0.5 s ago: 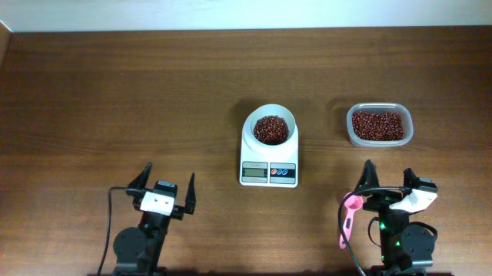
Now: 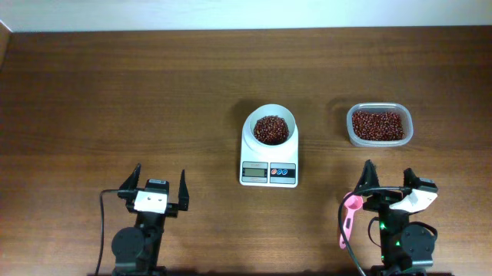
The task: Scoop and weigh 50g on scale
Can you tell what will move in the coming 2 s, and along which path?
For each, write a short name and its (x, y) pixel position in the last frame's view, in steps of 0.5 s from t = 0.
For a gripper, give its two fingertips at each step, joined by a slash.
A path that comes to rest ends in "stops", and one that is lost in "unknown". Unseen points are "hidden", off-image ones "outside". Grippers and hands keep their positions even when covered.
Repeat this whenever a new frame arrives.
robot's right gripper: (369, 161)/(406, 169) (361, 165)/(402, 166) stops

